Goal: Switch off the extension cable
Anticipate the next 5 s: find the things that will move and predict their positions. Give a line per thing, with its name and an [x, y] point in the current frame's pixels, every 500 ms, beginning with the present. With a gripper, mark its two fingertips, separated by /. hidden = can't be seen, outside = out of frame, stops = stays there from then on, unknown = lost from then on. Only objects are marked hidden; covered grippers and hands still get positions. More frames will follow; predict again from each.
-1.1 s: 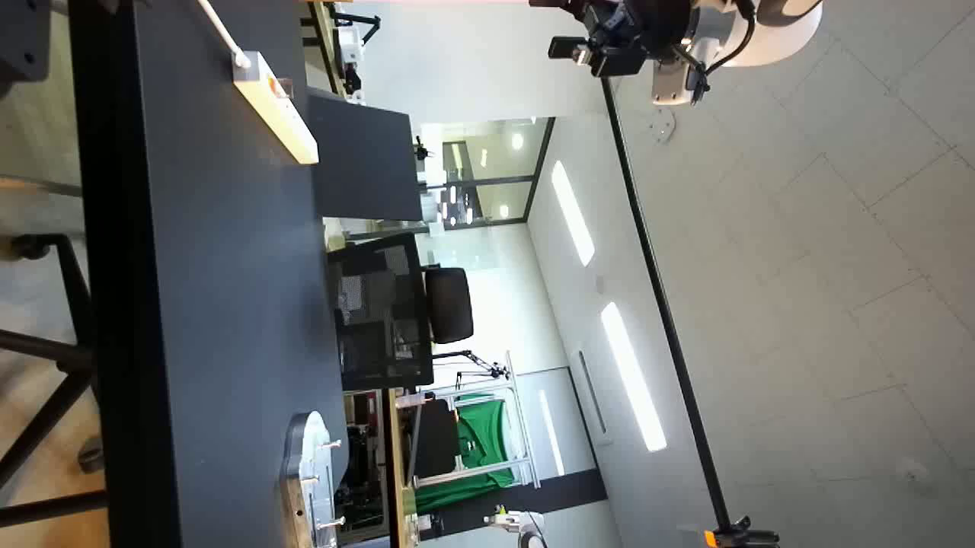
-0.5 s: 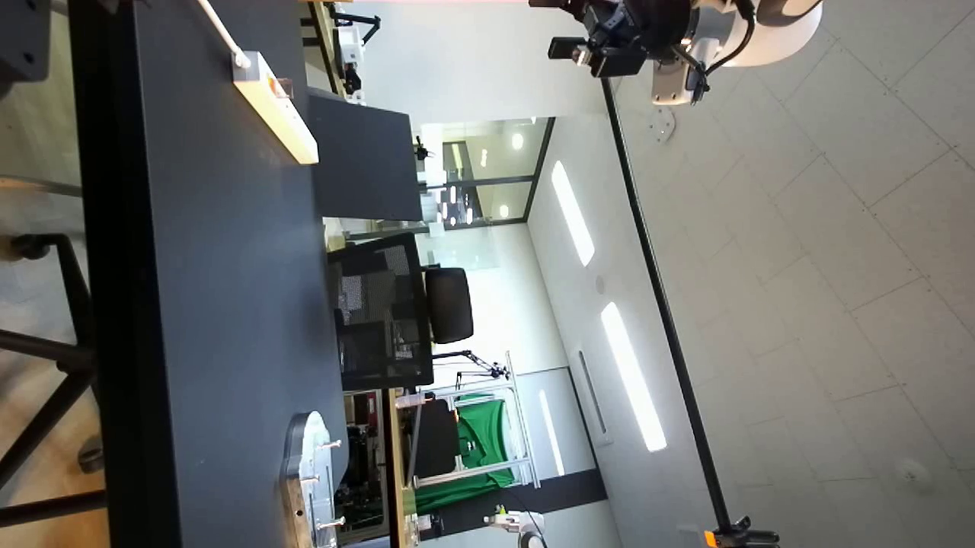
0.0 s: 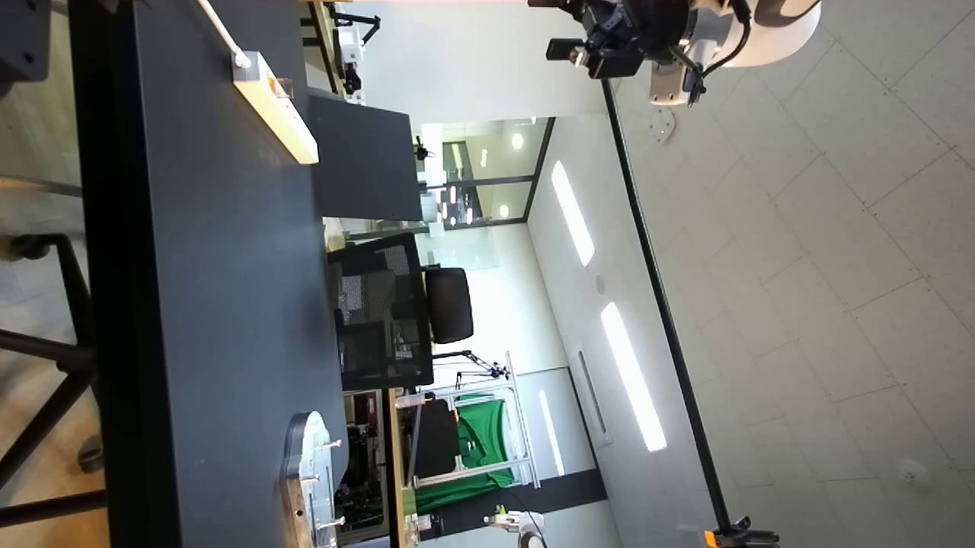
black robot gripper: [527, 2]/[547, 50] [465, 25]/[475, 59] [402, 49]/[404, 68] [389, 59]/[392, 67] [388, 61]/[391, 68] [363, 74]/[365, 79] [335, 76]/[336, 81] [317, 66]/[318, 70] [303, 61]/[304, 66] [293, 65]/[295, 70] [284, 69]/[286, 75]

